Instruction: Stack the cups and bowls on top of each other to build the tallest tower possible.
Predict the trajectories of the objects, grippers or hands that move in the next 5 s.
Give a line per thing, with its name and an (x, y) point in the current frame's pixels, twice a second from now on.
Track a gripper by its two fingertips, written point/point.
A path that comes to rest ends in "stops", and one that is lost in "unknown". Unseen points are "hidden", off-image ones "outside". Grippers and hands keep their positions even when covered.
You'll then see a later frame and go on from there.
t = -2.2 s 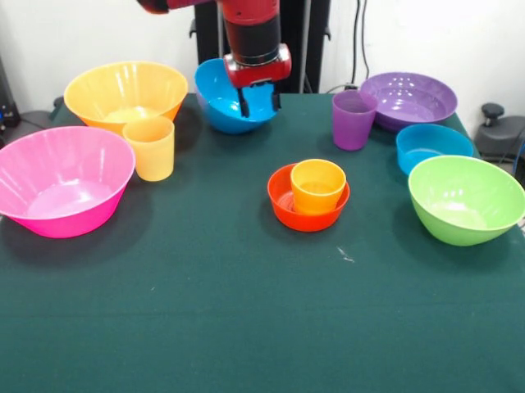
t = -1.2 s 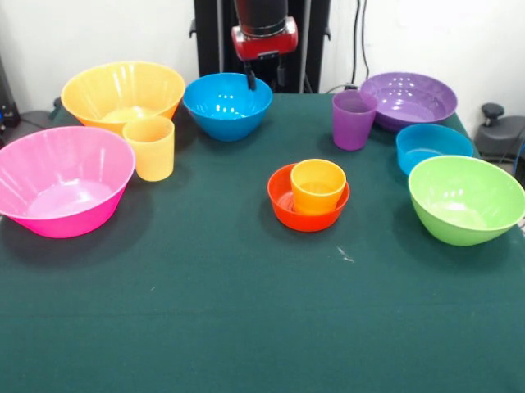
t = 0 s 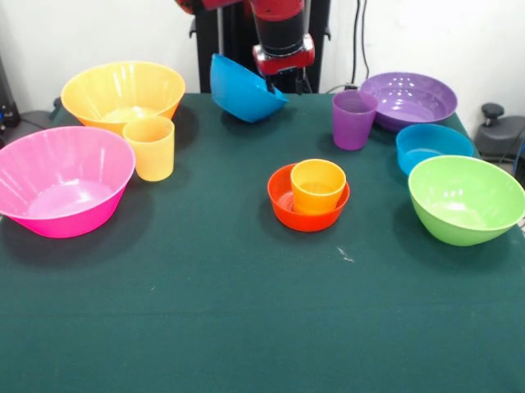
deep blue bowl: (245, 90) (260, 85) (259, 84) (259, 84) (260, 83) (268, 85) (283, 88) (283, 88) (266, 87) (257, 88) (266, 91)
gripper: (299, 94)/(278, 99) (291, 104)/(281, 107) (286, 107)/(286, 107) (286, 107)/(286, 107) (287, 108)/(287, 108) (296, 114)/(296, 114) (305, 122)/(305, 122) (316, 133)/(316, 133) (318, 136)/(318, 136) (322, 135)/(322, 135) (336, 128)/(317, 133)

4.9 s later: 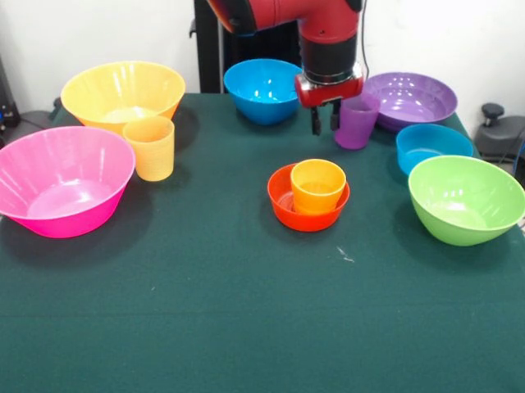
purple cup: (357, 119) (358, 122) (358, 122) (358, 122) (358, 122) (358, 122) (366, 119) stops
gripper: (330, 131)/(325, 132) (332, 121)/(308, 125) (297, 115)/(274, 118) (270, 109)/(247, 110) (291, 100)/(270, 103) (306, 128)/(286, 138) (337, 123)/(322, 137) (358, 81)/(346, 100) (357, 62)/(345, 82) (352, 63)/(339, 84) (325, 69)/(311, 90)

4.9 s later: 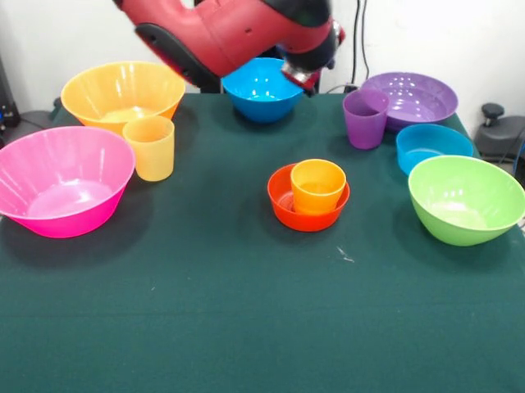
deep blue bowl: (265, 89) (265, 89) (265, 89) (265, 89) (265, 89) (265, 89) (265, 89) (265, 89) (265, 89) (259, 95) (292, 84)
gripper: (334, 68)/(320, 88) (307, 77)/(295, 99) (302, 87)/(291, 109) (299, 97)/(287, 119) (288, 99)/(279, 122) (262, 86)/(253, 109) (229, 55)/(219, 77) (245, 67)/(236, 89) (279, 98)/(271, 119) (295, 100)/(288, 121) (296, 115)/(296, 115)

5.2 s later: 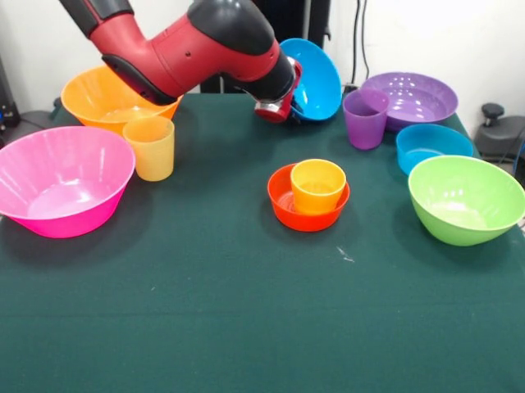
deep blue bowl: (305, 80) (300, 78) (301, 57) (324, 33) (354, 16) (367, 4) (356, 61) (326, 88) stops
purple cup: (366, 118) (366, 118) (366, 118) (366, 118) (366, 118) (366, 118) (372, 124) (365, 165) (355, 165) stops
shallow purple bowl: (409, 102) (409, 102) (409, 102) (409, 102) (409, 102) (409, 102) (417, 102) stops
gripper: (300, 116)/(300, 116) (301, 115)/(301, 115) (296, 96)/(296, 96) (301, 65)/(301, 65) (328, 43)/(328, 43) (345, 32)/(345, 32) (349, 93)/(341, 98) (359, 78)/(332, 86) (380, 78)/(356, 86) (363, 97)/(341, 105) (320, 114)/(300, 123)

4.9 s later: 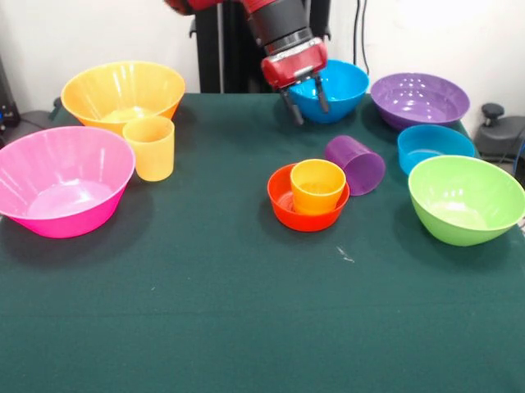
gripper: (326, 111)/(306, 121) (312, 124)/(292, 133) (319, 116)/(299, 125) (307, 94)/(286, 103) (323, 92)/(303, 101) (342, 87)/(325, 98) (326, 78)/(308, 88) (313, 78)/(295, 89) (320, 82)/(304, 93) (326, 91)/(310, 102) (312, 91)/(294, 102)

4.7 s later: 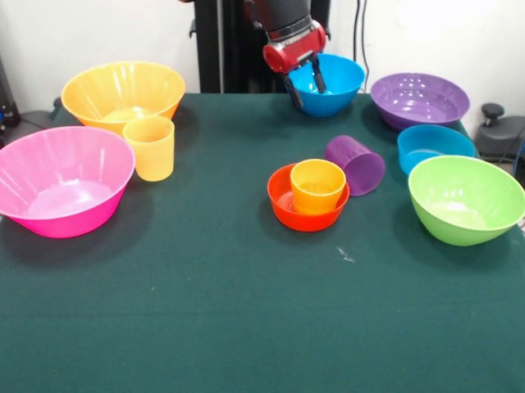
deep blue bowl: (322, 84) (323, 86) (323, 86) (323, 86) (323, 86) (344, 83) (360, 80) (360, 80) (350, 81) (343, 81) (349, 81)
shallow purple bowl: (420, 102) (420, 102) (420, 102) (420, 102) (420, 102) (452, 104) (476, 105) hidden hidden hidden hidden
gripper: (323, 92)/(306, 103) (304, 90)/(286, 100) (303, 89)/(286, 100) (315, 88)/(299, 99) (317, 88)/(301, 99) (334, 104)/(324, 112) (332, 107)/(332, 108) (331, 106)/(330, 107) (321, 102)/(320, 102) (313, 100)/(313, 100) (319, 102)/(319, 102)

